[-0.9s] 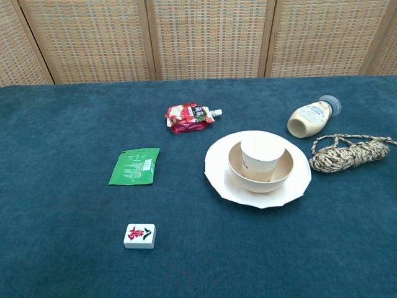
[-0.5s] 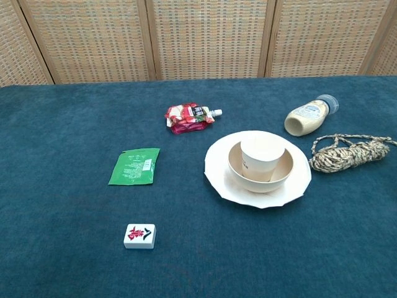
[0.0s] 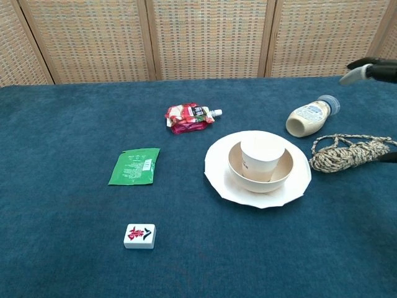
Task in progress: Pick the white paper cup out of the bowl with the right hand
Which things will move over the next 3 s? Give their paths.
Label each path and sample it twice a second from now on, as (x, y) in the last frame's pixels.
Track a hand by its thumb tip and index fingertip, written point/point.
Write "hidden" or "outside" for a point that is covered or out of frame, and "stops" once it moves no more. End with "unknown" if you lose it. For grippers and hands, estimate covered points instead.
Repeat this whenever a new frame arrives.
white paper cup: (261, 158) (261, 158) (261, 158) (257, 154) (311, 94) (380, 123) (395, 148)
right robot hand: (379, 158)/(341, 83) (298, 166)/(267, 113) (277, 168)/(252, 125) (264, 164)/(249, 132) (318, 103)/(307, 70) (385, 125)/(375, 93) outside

